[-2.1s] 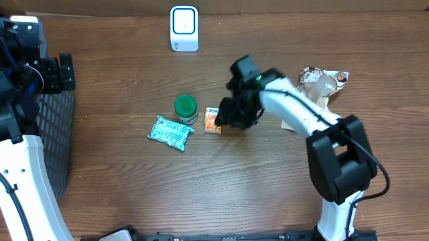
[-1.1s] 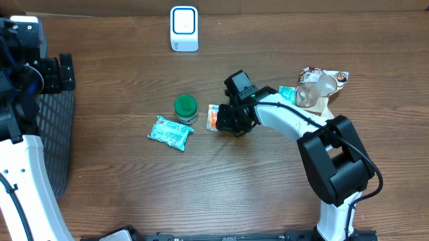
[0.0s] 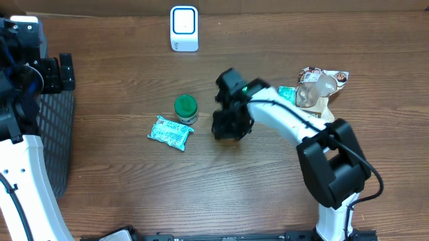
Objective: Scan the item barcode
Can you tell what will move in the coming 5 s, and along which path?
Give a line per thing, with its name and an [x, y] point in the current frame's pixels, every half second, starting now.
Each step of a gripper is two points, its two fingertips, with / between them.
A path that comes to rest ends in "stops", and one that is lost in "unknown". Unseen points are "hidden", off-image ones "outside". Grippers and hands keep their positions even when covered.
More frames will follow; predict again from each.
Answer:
robot's right gripper: [219, 135]/[222, 135] [247, 114]/[249, 114] [236, 100]/[243, 100] [249, 93]/[258, 93] [263, 94]/[272, 95] [262, 93]/[273, 94] [262, 93]/[273, 94] [258, 104]/[268, 107] [237, 113]/[245, 117] [229, 117]/[234, 120] [231, 124]/[231, 124]

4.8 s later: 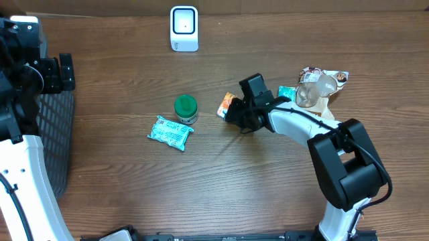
orange tissue pack: [229, 106] [235, 104] [233, 106] [234, 95] [235, 84] [237, 79] [233, 80] [206, 18] [194, 8] [187, 14] hidden
robot's right gripper: [230, 118]/[230, 118] [241, 116]/[241, 116] [238, 116]/[238, 116] [235, 108]/[236, 108] [237, 93]/[237, 93] [241, 96]/[241, 96] [238, 95]/[238, 95] [214, 21]/[214, 21] [194, 10]/[194, 10] [195, 20]/[195, 20] [205, 20]/[205, 20]

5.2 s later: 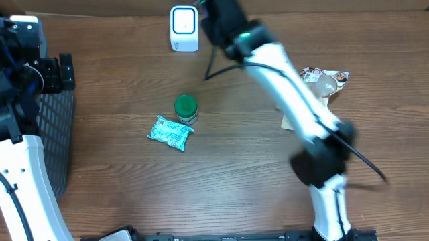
orange tissue pack: hidden [292, 47] [293, 65] [294, 84] [295, 98] stops
light teal wipes packet: [170, 133] [170, 133] [170, 133] [170, 133] [170, 133] [170, 133] [170, 133] [170, 136] [200, 148] [216, 121] [216, 121]
robot's right gripper: [227, 14]/[227, 14] [299, 65]/[300, 65] [291, 98]/[304, 101] [270, 89]/[288, 93] [213, 116]/[223, 115] [191, 135]/[206, 136] [179, 133]/[192, 136] [184, 139]/[187, 140] [214, 144]/[214, 144] [235, 112]/[250, 106] [219, 117]/[232, 117]

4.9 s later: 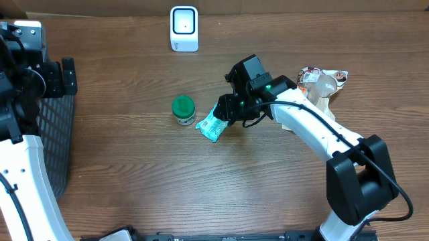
light teal wipes packet: [216, 121] [216, 121] [216, 121] [217, 116] [217, 113] [217, 113] [217, 113] [223, 106] [239, 84] [232, 64] [215, 35]
robot's right gripper: [217, 115]/[231, 114] [219, 124]/[230, 126] [202, 142]/[205, 143] [221, 136]/[224, 136] [218, 111]/[233, 111] [223, 113]/[235, 110] [221, 114]/[227, 113] [231, 114]/[231, 114] [248, 80]/[248, 80] [230, 51]/[230, 51] outside

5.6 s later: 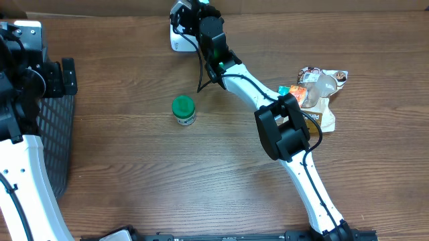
orange tissue pack: [295, 98] [295, 98] [295, 98] [295, 98] [286, 98] [279, 97] stops
light teal wipes packet: [196, 0] [171, 1] [197, 11] [288, 56] [307, 85] [297, 90] stops
small teal tissue pack: [285, 98] [285, 98] hidden [285, 98] [278, 98] [271, 97] [267, 96] stops
robot's right gripper: outside [179, 1]/[179, 1] [205, 10]/[205, 10] [322, 65]/[323, 65] [322, 87]/[327, 88] [299, 77]/[315, 81] [208, 84]/[229, 76] [178, 110]/[196, 91] [174, 110]/[191, 91] [176, 112]/[191, 94] [177, 114]/[192, 96]

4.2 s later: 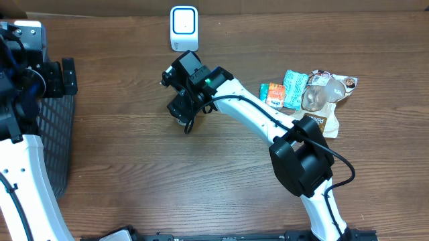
green-lidded jar: [184, 110] [184, 110] [185, 109] [192, 102] [199, 96] [238, 57] [246, 59] hidden hidden [182, 4] [188, 1]
robot's right gripper: [175, 112]/[191, 93] [176, 112]/[191, 94] [180, 113]/[192, 98] [190, 102]/[205, 94] [196, 86]/[209, 86] [246, 46]/[253, 47] [252, 56]/[258, 53] [221, 46]/[235, 36] [182, 4]/outside [181, 15]/[189, 0] [189, 13]/outside

